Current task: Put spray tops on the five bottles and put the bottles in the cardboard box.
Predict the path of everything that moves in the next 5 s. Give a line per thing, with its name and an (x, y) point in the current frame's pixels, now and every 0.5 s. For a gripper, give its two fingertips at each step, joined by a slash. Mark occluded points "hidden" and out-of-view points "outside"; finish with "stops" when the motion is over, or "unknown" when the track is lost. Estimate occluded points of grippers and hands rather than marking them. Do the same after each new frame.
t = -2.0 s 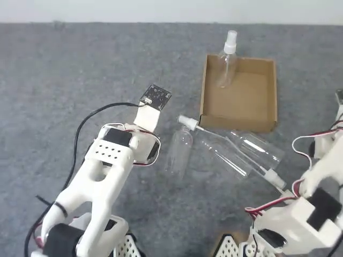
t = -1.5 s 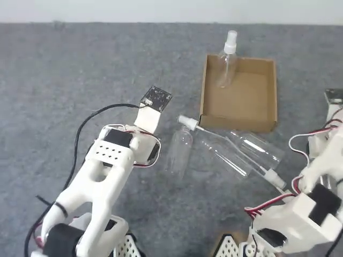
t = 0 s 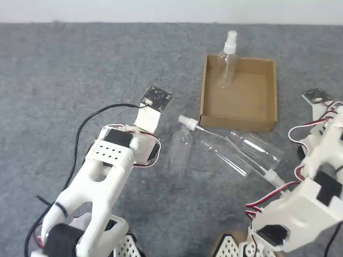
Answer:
clear plastic bottle: (322, 170) (322, 170) (264, 164) (206, 157) (159, 152) (156, 154) (155, 154) (155, 153) (157, 151) stops
white spray top with tube: hidden hidden hidden hidden (99, 84) (107, 90) (121, 110) (138, 128) (144, 131) (148, 130) (151, 130)
left gripper: (123, 149)/(131, 153) (123, 149)/(131, 153) (104, 112)/(116, 114) (85, 76)/(100, 74) (72, 48)/(90, 44) (87, 56)/(101, 52) (103, 78)/(117, 75) (116, 94)/(132, 94) (113, 91)/(133, 89) (109, 94)/(128, 91) (116, 97)/(137, 97)
right gripper: (307, 170)/(332, 159) (310, 172)/(329, 161) (251, 164)/(269, 152) (192, 157)/(210, 143) (144, 151)/(161, 136) (138, 152)/(156, 137) (136, 153)/(154, 137) (136, 150)/(155, 135) (138, 142)/(159, 130) (140, 140)/(159, 127) (141, 140)/(160, 126)

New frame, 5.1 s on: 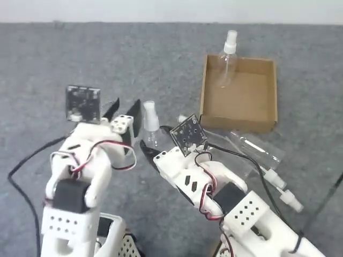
clear plastic bottle: (155, 149) (155, 149) (162, 150) (161, 150) (166, 142) (178, 127) (184, 122) (190, 118) (239, 88) (271, 75) hidden
white spray top with tube: (152, 130) (152, 131) (153, 135) (153, 134) (159, 124) (171, 108) (176, 105) (181, 103) (240, 71) (281, 53) (275, 47)
left gripper: (118, 97)/(139, 99) (128, 84)/(149, 86) (134, 97)/(145, 99) (126, 96)/(142, 99) (118, 100)/(142, 103) (117, 122)/(143, 125) (125, 125)/(153, 132) (133, 127)/(164, 138) (136, 129)/(168, 141) (135, 131)/(163, 140) (130, 129)/(155, 135)
right gripper: (141, 140)/(160, 126) (142, 141)/(160, 126) (142, 145)/(160, 131) (142, 144)/(160, 130) (147, 132)/(167, 119) (156, 113)/(178, 102) (159, 109)/(182, 98) (162, 104)/(185, 94) (221, 75)/(244, 72) (264, 61)/(287, 68) (267, 58)/(294, 65)

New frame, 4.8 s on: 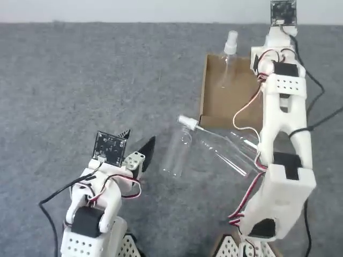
clear plastic bottle: hidden hidden (266, 107) (264, 107) (264, 103) (263, 104) hidden hidden hidden hidden (268, 87)
white spray top with tube: (275, 47) hidden hidden hidden hidden hidden (340, 143) stops
right gripper: (259, 61)/(287, 67) (279, 54)/(305, 61) (303, 47)/(327, 56) outside (315, 125)/(340, 125) (314, 119)/(340, 119) (259, 121)/(294, 118) (252, 114)/(293, 106) (253, 108)/(287, 99) (255, 102)/(277, 97) (265, 94)/(285, 90)

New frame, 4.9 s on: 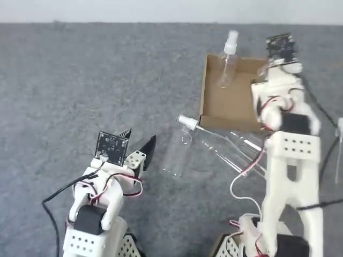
clear plastic bottle: (268, 87) hidden hidden hidden hidden hidden (293, 160) stops
white spray top with tube: (340, 143) (340, 143) (340, 143) (340, 143) (340, 143) (340, 143) (340, 143) (340, 143) (339, 141) hidden (242, 154)
clear plastic bottle: (257, 149) (256, 149) (253, 149) (250, 150) stops
white spray top with tube: (262, 168) (262, 168) (259, 172) (256, 176) stops
right gripper: (260, 87)/(281, 83) (283, 122)/(303, 116) (286, 148)/(306, 140) (279, 158)/(302, 149) (290, 153)/(313, 145) (311, 142)/(329, 137) (328, 133)/(342, 130) outside (333, 128)/(342, 130) (303, 131)/(313, 131) (255, 137)/(266, 136)

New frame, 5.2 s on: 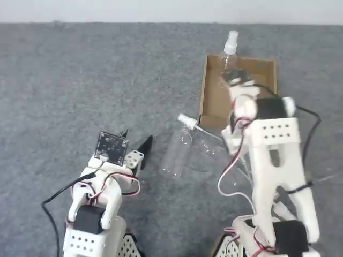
white spray top with tube: (242, 154) (198, 142) (168, 139) (159, 149) (155, 153) (155, 153) (155, 153) (155, 153) (147, 152) (143, 152) (140, 153)
left gripper: (128, 128)/(152, 134) (118, 127)/(143, 131) (112, 126)/(137, 129) (111, 126)/(137, 129) (117, 127)/(142, 131) (128, 128)/(152, 135) (140, 127)/(163, 131) (143, 131)/(164, 135) (145, 132)/(161, 136) (145, 132)/(158, 137) (144, 132)/(155, 137)
right gripper: (236, 141)/(248, 139) (192, 129)/(204, 127) (163, 125)/(175, 124) (154, 134)/(168, 133) (186, 132)/(202, 130) (244, 123)/(264, 119) (286, 146)/(309, 137) (282, 158)/(307, 150) (282, 161)/(307, 152) stops

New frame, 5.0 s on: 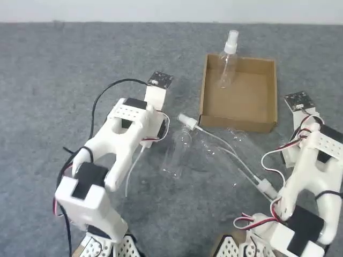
clear plastic bottle: (293, 160) hidden hidden hidden hidden (193, 130) (176, 140) (166, 147) (167, 147) (172, 139) (169, 138)
white spray top with tube: (140, 153) (130, 159) (119, 165) (113, 169) hidden (104, 104) (111, 88) (124, 81) (141, 96) (159, 112) (159, 116)
left gripper: (144, 132)/(155, 137) (133, 137)/(145, 140) (123, 141)/(134, 144) (116, 143)/(128, 146) (111, 104)/(126, 104) (92, 75)/(111, 72) (92, 54)/(111, 49) (104, 44)/(124, 39) (124, 64)/(141, 61) (144, 84)/(160, 82) (128, 77)/(145, 77)
right gripper: (282, 162)/(307, 153) (283, 162)/(305, 153) (283, 162)/(303, 154) (290, 156)/(309, 149) (250, 133)/(269, 123) (175, 133)/(193, 116) (158, 140)/(176, 122) (148, 143)/(166, 125) (148, 144)/(166, 126) (148, 135)/(167, 114) (148, 132)/(168, 115)

